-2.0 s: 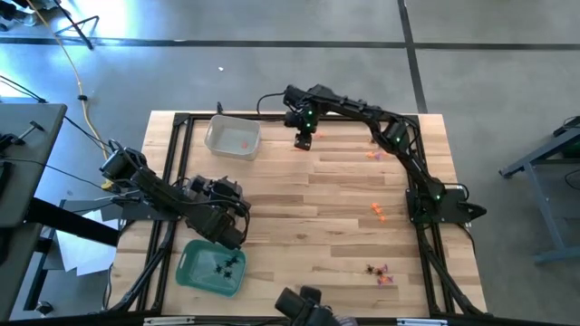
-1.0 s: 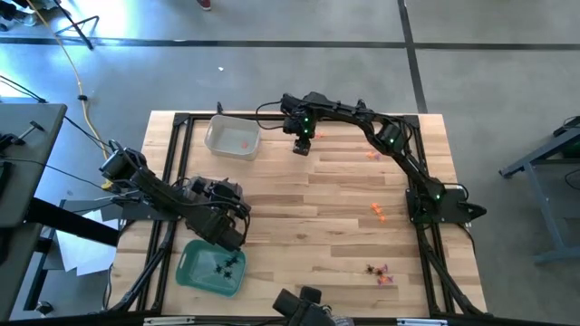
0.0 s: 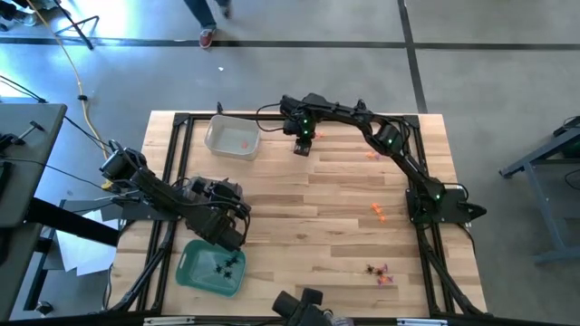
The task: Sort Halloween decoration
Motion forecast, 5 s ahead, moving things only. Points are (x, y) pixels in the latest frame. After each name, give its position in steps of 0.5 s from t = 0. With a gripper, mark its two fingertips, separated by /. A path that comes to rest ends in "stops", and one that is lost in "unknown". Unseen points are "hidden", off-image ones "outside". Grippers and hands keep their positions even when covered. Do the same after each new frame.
orange toy spider: hidden hidden hidden hidden hidden (265, 120) (248, 118) (248, 133) (248, 134) (248, 135) (250, 139)
robot's right gripper: (305, 150)/(305, 147) (312, 149)/(312, 149) (306, 139)/(306, 139) (297, 137)/(297, 137) (284, 131)/(284, 131) (264, 115)/(264, 115) (248, 116)/(248, 116) (249, 129)/(249, 129) stops

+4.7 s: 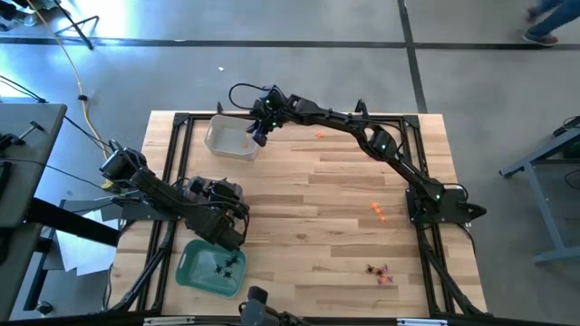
robot's right gripper: (247, 132)/(248, 131) (247, 129)/(249, 124) (278, 129)/(279, 125) (304, 144)/(304, 141) (313, 142)/(313, 139) (315, 147)/(316, 145) (318, 135)/(319, 132) (316, 134)/(317, 131) (320, 140)/(321, 137) stops

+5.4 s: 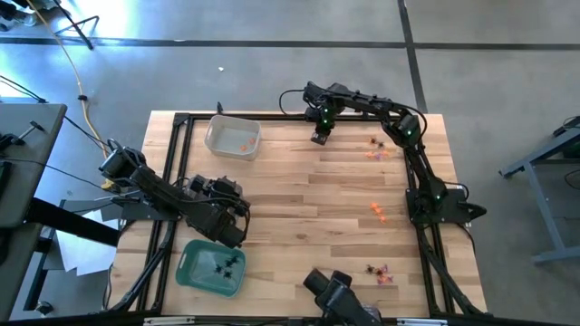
robot's right gripper: (324, 138)/(324, 138) (314, 124)/(314, 124) (264, 125)/(264, 125) (243, 129)/(243, 129) (242, 119)/(242, 119) (235, 118)/(235, 118) (238, 121)/(238, 121) (242, 121)/(242, 121) (241, 123)/(241, 123) (234, 128)/(237, 125) (234, 126)/(237, 122)

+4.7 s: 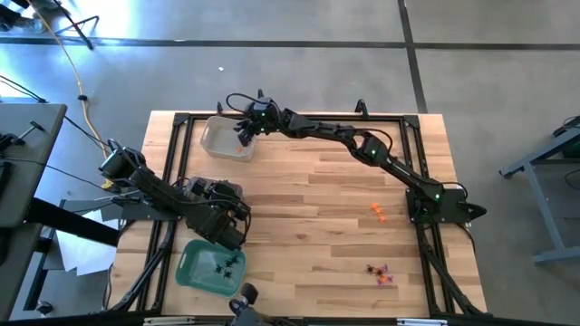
robot's left gripper: (227, 181)/(235, 186) (227, 181)/(234, 186) (226, 175)/(234, 179) (217, 164)/(224, 168) (215, 162)/(221, 167) (233, 185)/(235, 189) (246, 186)/(247, 190) (264, 188)/(265, 192) (277, 191)/(277, 195) (267, 188)/(267, 192) (255, 185)/(256, 189)
robot's right gripper: (234, 128)/(237, 124) (251, 134)/(252, 129) (291, 147)/(292, 141) (307, 150)/(309, 144) (317, 133)/(320, 127) (333, 110)/(337, 104) (346, 116)/(349, 110) (357, 144)/(361, 139) (376, 159)/(381, 156) (386, 160)/(392, 158) (384, 161)/(390, 160)

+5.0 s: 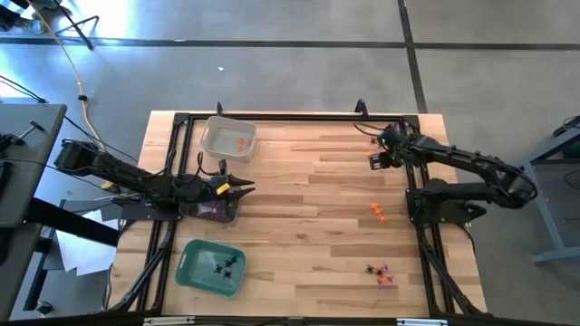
orange toy spider: hidden hidden hidden hidden hidden hidden hidden hidden hidden (290, 125) (256, 125)
robot's left gripper: (255, 185)/(256, 189) (255, 184)/(256, 188) (255, 185)/(256, 190) (255, 187)/(256, 191) (255, 190)/(255, 194) (255, 190)/(255, 194) (255, 189)/(255, 194) (255, 189)/(255, 193) (256, 187)/(257, 192) (256, 190)/(256, 195) (251, 197)/(251, 201)
robot's right gripper: (384, 161)/(390, 160) (384, 157)/(390, 155) (382, 154)/(388, 152) (381, 159)/(387, 158) (382, 159)/(386, 159) (384, 157)/(384, 157) (382, 153)/(382, 153) (346, 135)/(346, 135) (328, 133)/(328, 133) (285, 129)/(285, 129) (249, 131)/(249, 131)

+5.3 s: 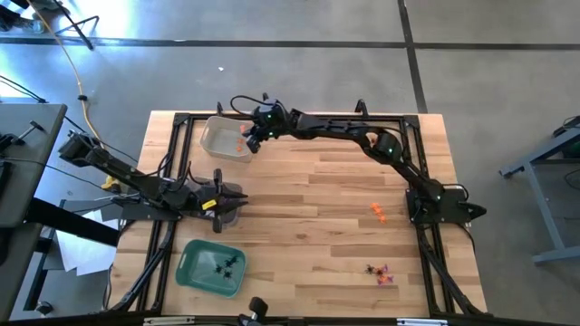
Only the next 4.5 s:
robot's right gripper: (243, 134)/(243, 134) (242, 137)/(244, 133) (245, 141)/(249, 135) (246, 145)/(248, 137) (244, 146)/(244, 137) (244, 139)/(244, 130) (246, 136)/(246, 123) (245, 138)/(245, 132) (244, 137)/(244, 136) (244, 144)/(244, 133)

